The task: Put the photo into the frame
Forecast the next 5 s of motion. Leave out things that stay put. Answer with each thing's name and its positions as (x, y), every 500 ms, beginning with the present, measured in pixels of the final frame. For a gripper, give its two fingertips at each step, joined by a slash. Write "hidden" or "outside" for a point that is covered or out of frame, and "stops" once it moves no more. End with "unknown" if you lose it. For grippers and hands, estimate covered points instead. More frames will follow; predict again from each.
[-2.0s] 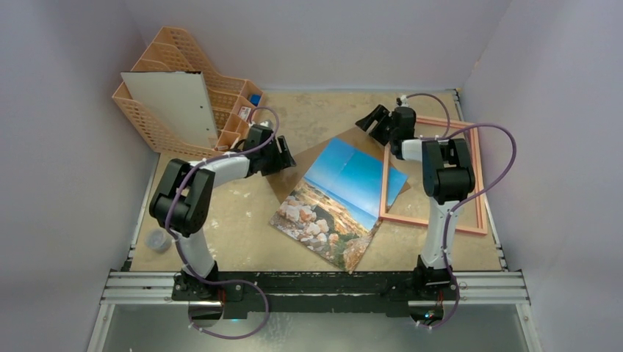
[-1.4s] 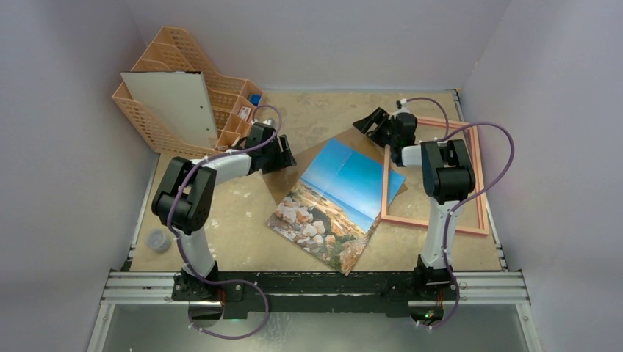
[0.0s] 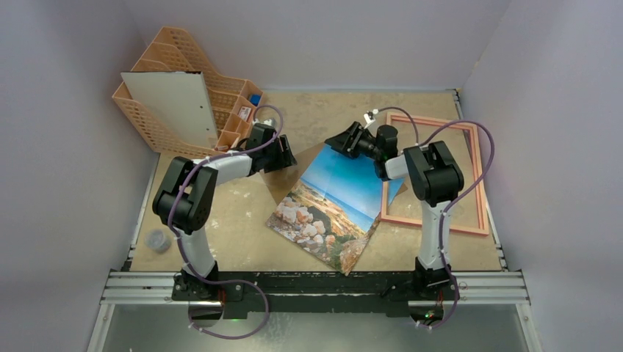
robot's left gripper: (282, 167)/(296, 163) (282, 166)/(296, 162) (289, 133)/(304, 129) (273, 144)/(288, 141) (273, 144)/(284, 142) (275, 143)/(286, 141) (278, 143)/(289, 141) (282, 145)/(292, 143) stops
robot's right gripper: (326, 141)/(332, 146) (337, 122)/(348, 129) (346, 115)/(358, 122) (343, 116)/(355, 122) (339, 112)/(349, 119) (333, 120)/(341, 126) (332, 126)/(342, 131) (333, 155)/(345, 161) (322, 166)/(332, 175) (319, 160)/(326, 167) (321, 158)/(321, 158)

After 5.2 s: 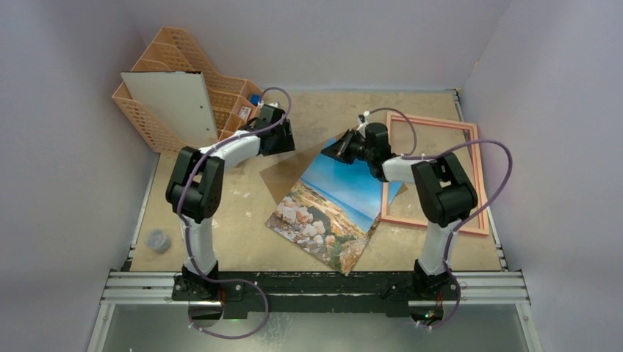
wooden picture frame: (433, 172) (433, 172) (433, 172) (433, 172) (433, 172) (429, 173) (399, 173) (374, 173) stops
clear plastic sheet: (323, 175) (347, 150) (402, 123) (443, 102) (458, 105) (457, 105) (416, 112) (371, 129) (358, 156) (358, 174) (356, 175)
robot's left gripper: (277, 151)/(293, 148) (275, 135)/(294, 131) (326, 167)/(344, 167) (369, 184)/(385, 184) (378, 183)/(391, 183) (378, 183)/(383, 183) (346, 180)/(350, 180) (315, 185)/(325, 185) (298, 192)/(310, 191) (287, 186)/(307, 182) (300, 179)/(316, 173)
robot's right gripper: (322, 151)/(322, 151) (356, 118)/(356, 118) (410, 113)/(410, 113) (443, 116)/(443, 116) (448, 119)/(448, 119) (447, 120)/(447, 120) (418, 112)/(418, 112) (379, 101)/(379, 101) (371, 154)/(371, 154) (385, 175)/(385, 175) (377, 171)/(377, 171)

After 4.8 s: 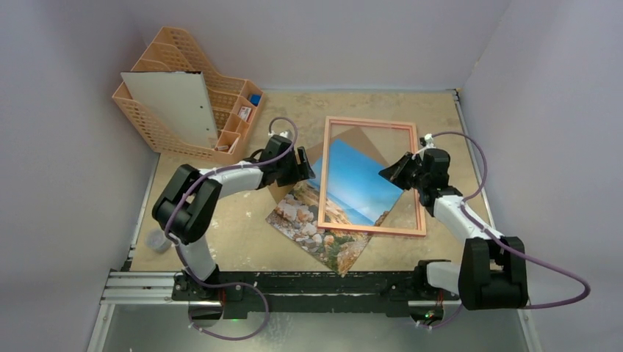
robot's left gripper: (297, 181)/(314, 176) (300, 177)/(315, 171) (302, 171)/(316, 166) (303, 171)/(316, 166) (306, 167)/(321, 161) (312, 163)/(326, 159) (317, 155)/(330, 152) (317, 154)/(329, 152) stops
robot's right gripper: (380, 172)/(380, 172) (380, 174)/(380, 174) (377, 171)/(382, 174) (381, 174)/(381, 175) (394, 183)/(394, 183) (400, 186)/(400, 186) (402, 185)/(402, 185) (402, 185)/(402, 185) (402, 185)/(402, 185) (403, 184)/(403, 184) (403, 177)/(403, 177)

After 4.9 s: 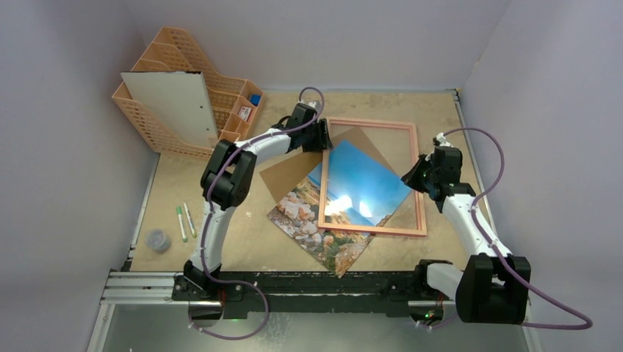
wooden picture frame: (372, 175) (370, 175) (369, 175) (367, 176) (365, 177) (364, 177) (364, 177) (364, 177) (363, 178) (362, 178) (349, 171)
seaside photo: (340, 206) (340, 206) (340, 206) (339, 206) (338, 206) (337, 206) (337, 206) (336, 206) (334, 206) (332, 205) (318, 198)
brown backing board: (334, 181) (334, 181) (334, 181) (333, 181) (332, 182) (331, 182) (331, 182) (331, 182) (330, 182) (328, 181) (317, 175)
clear plastic sheet: (369, 174) (367, 174) (365, 175) (363, 177) (362, 178) (360, 178) (360, 178) (360, 178) (359, 178) (357, 177) (343, 173)
robot's left gripper: (319, 149)/(330, 148) (319, 149)/(330, 148) (318, 147)/(331, 146) (311, 141)/(327, 138) (314, 140)/(324, 138) (314, 139)/(323, 138) (314, 139)/(323, 138) (315, 139)/(323, 138) (316, 138)/(325, 137) (320, 136)/(325, 135) (307, 130)/(312, 129)
robot's right gripper: (404, 178)/(404, 178) (397, 179)/(397, 179) (397, 184)/(397, 184) (395, 191)/(395, 191) (394, 192)/(395, 192) (386, 183)/(400, 190) (380, 169)/(397, 177) (385, 166)/(393, 170) (387, 180)/(390, 182) (385, 184)/(387, 186) (367, 186)/(369, 188)

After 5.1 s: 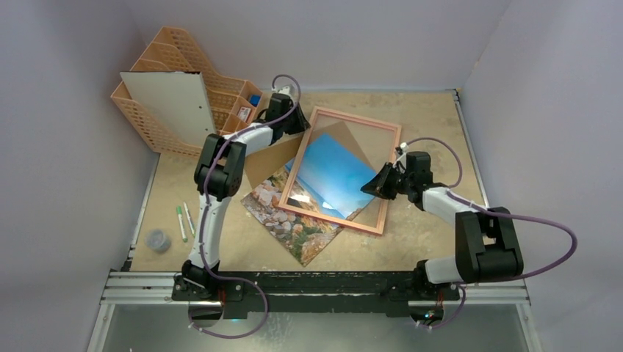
clear plastic sheet: (339, 171) (338, 169) (337, 169) (337, 168) (338, 167) (339, 166) (338, 161) (334, 159) (334, 168) stops
robot's left gripper: (302, 128)/(307, 127) (296, 128)/(305, 126) (294, 129)/(306, 126) (291, 132)/(307, 128) (288, 135)/(304, 131) (289, 133)/(306, 130) (275, 127)/(294, 121) (261, 121)/(281, 114) (271, 147)/(290, 140) (272, 162)/(289, 157) (274, 159)/(290, 157)
robot's right gripper: (363, 188)/(363, 188) (360, 187)/(360, 187) (358, 188)/(358, 188) (359, 186)/(359, 186) (359, 190)/(359, 190) (361, 182)/(361, 182) (358, 165)/(358, 165) (349, 160)/(349, 160) (347, 183)/(348, 184) (346, 168)/(356, 174) (345, 149)/(356, 155)

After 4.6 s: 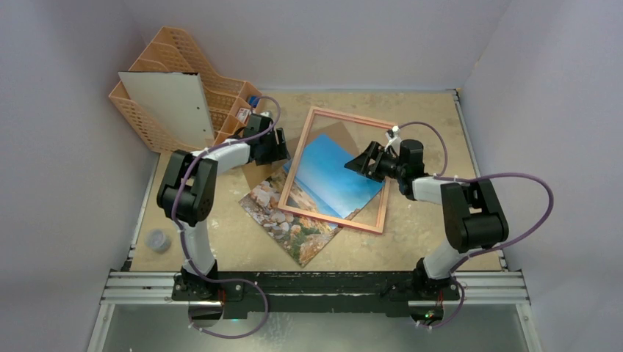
robot's left gripper: (273, 161)/(289, 157) (275, 159)/(290, 157) (275, 158)/(292, 156) (280, 153)/(300, 150) (283, 147)/(302, 143) (285, 148)/(304, 143) (287, 150)/(304, 146) (292, 150)/(305, 147) stops
robot's right gripper: (346, 165)/(357, 170) (345, 145)/(355, 150) (351, 146)/(351, 146) (361, 160)/(361, 160) (373, 162)/(373, 162) (380, 164)/(380, 164) (375, 164)/(375, 164) (374, 166)/(374, 166) (375, 167)/(376, 169) (373, 161)/(383, 169) (376, 165)/(388, 174)

